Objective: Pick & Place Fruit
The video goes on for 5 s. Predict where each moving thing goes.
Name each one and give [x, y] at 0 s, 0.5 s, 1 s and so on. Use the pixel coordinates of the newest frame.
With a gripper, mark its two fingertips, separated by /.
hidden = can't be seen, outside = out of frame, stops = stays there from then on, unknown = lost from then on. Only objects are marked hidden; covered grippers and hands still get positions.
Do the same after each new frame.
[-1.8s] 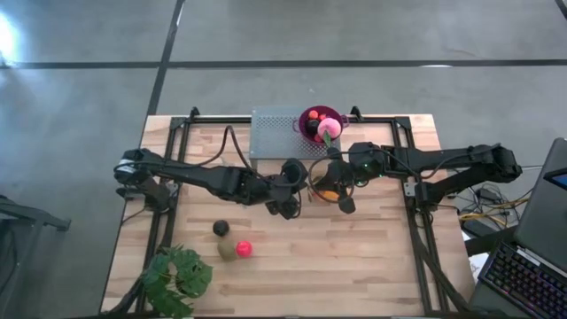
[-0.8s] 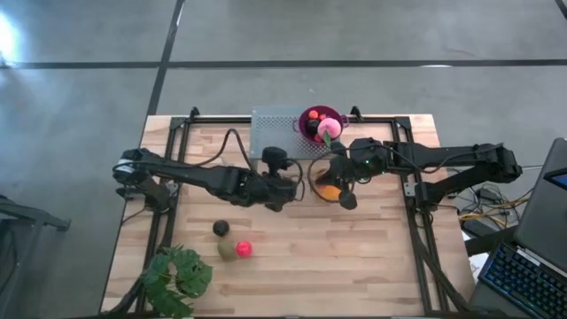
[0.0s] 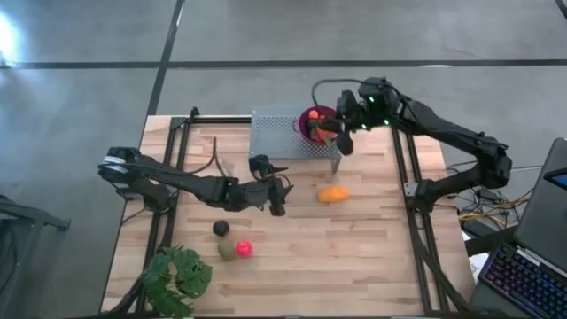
small red-orange fruit with stem: [323, 132] [317, 122] [311, 113] [315, 117] [316, 120] [317, 119] [318, 119] hidden [322, 115] stops
robot's right gripper: [319, 127]/[319, 127] [307, 104]/[307, 104] [311, 106]/[311, 106] [316, 112]/[316, 112] [316, 115]/[317, 114] [314, 112]/[317, 108] [317, 105]/[317, 104] [319, 105]/[319, 105] [332, 103]/[332, 103] [335, 161]/[335, 161] [338, 195]/[338, 195]

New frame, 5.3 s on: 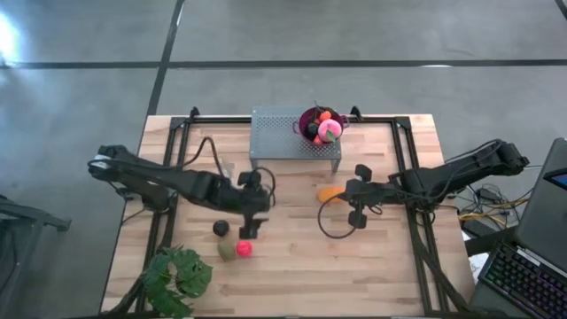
round pinkish-red fruit: [244, 249] [244, 249] [244, 249] [244, 249] hidden hidden hidden hidden hidden [278, 189] [299, 149]
robot's left gripper: [269, 199]/[269, 217] [253, 240]/[248, 260] [238, 250]/[233, 269] [242, 241]/[238, 259] [247, 241]/[243, 259] [247, 241]/[243, 258] [248, 241]/[244, 258] [248, 242]/[244, 256] [252, 229]/[249, 243] [275, 180]/[279, 193] [294, 141]/[298, 156]
robot's right gripper: [338, 197]/[338, 197] [337, 197]/[337, 197] [335, 197]/[335, 197] [333, 197]/[333, 197] [333, 197]/[333, 197] [333, 198]/[333, 198] [333, 198]/[333, 198] [333, 198]/[333, 198] [333, 198]/[333, 198] [335, 193]/[335, 193] [337, 185]/[337, 185]

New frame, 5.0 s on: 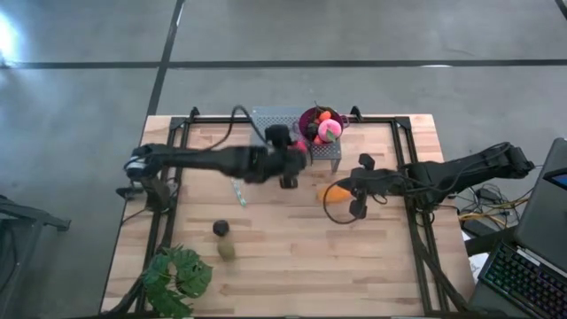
round pinkish-red fruit: [299, 149] [304, 130] [301, 147] [291, 173] [288, 180] [291, 181] [296, 177] [302, 173] [310, 160] [315, 135] [319, 114]
robot's left gripper: [294, 141]/[298, 156] [298, 111]/[303, 126] [303, 148]/[303, 162] [287, 171]/[284, 182] [288, 172]/[285, 183] [291, 173]/[287, 184] [291, 173]/[288, 184] [281, 155]/[281, 173] [264, 129]/[271, 148] [285, 134]/[291, 153] [284, 141]/[290, 160]
robot's right gripper: [337, 185]/[337, 185] [342, 180]/[342, 180] [327, 168]/[327, 167] [309, 180]/[307, 166] [294, 186]/[291, 168] [291, 186]/[288, 172] [291, 184]/[289, 173] [295, 184]/[292, 173] [312, 166]/[311, 154] [321, 133]/[323, 121] [324, 114]/[327, 102]

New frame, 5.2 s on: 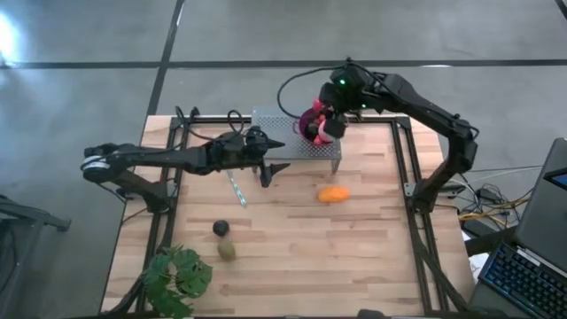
round pinkish-red fruit: [320, 105] [314, 105] [314, 106] [313, 110] [313, 114] [313, 116] stops
robot's left gripper: [284, 144]/[290, 162] [284, 145]/[290, 164] [285, 146]/[290, 165] [285, 146]/[290, 165] [285, 148]/[291, 167] [285, 148]/[291, 167] [285, 148]/[291, 167] [285, 148]/[291, 167] [283, 150]/[288, 169] [265, 158]/[268, 177] [244, 189]/[242, 210]
robot's right gripper: [322, 113]/[326, 102] [315, 111]/[318, 101] [315, 114]/[318, 104] [314, 116]/[317, 107] [314, 122]/[317, 113] [314, 124]/[318, 111] [315, 122]/[319, 106] [321, 111]/[325, 98] [325, 127]/[329, 117] [331, 152]/[332, 144] [335, 161]/[336, 157]

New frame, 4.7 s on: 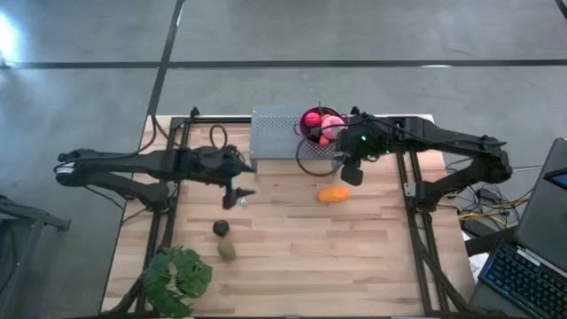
dark round fruit: [221, 228] [221, 228] [221, 228] [221, 228] hidden hidden hidden hidden hidden [269, 212] [290, 195]
robot's left gripper: [255, 169]/[257, 189] [235, 197]/[234, 217] [218, 205]/[218, 225] [218, 212]/[216, 232] [221, 216]/[219, 236] [221, 218]/[219, 237] [223, 220]/[222, 238] [223, 221]/[222, 237] [229, 217]/[229, 233] [272, 204]/[272, 222] [294, 185]/[294, 204]
robot's right gripper: [333, 157]/[335, 151] [335, 164]/[336, 161] [332, 165]/[333, 158] [331, 166]/[333, 157] [331, 167]/[333, 157] [333, 168]/[334, 161] [332, 167]/[333, 162] [332, 166]/[333, 163] [331, 164]/[331, 162] [331, 165]/[330, 164] [331, 178]/[331, 178]

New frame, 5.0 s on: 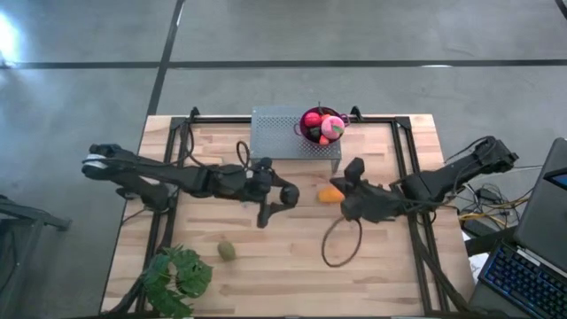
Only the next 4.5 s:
dark round fruit: [290, 195] [296, 190] [299, 175] [300, 177] [302, 180] [306, 183] [306, 183] [306, 183] [306, 182] [307, 179]
robot's left gripper: [294, 185]/[294, 204] [303, 183]/[302, 200] [305, 167]/[305, 183] [305, 166]/[304, 183] [311, 172]/[308, 188] [315, 176]/[311, 192] [315, 176]/[311, 193] [315, 176]/[311, 192] [315, 174]/[312, 191] [314, 166]/[311, 191]
robot's right gripper: [331, 178]/[331, 178] [330, 185]/[329, 179] [323, 190]/[322, 175] [316, 187]/[318, 169] [308, 188]/[309, 171] [306, 186]/[308, 168] [305, 187]/[306, 171] [305, 187]/[306, 173] [305, 186]/[306, 173] [306, 182]/[308, 168]

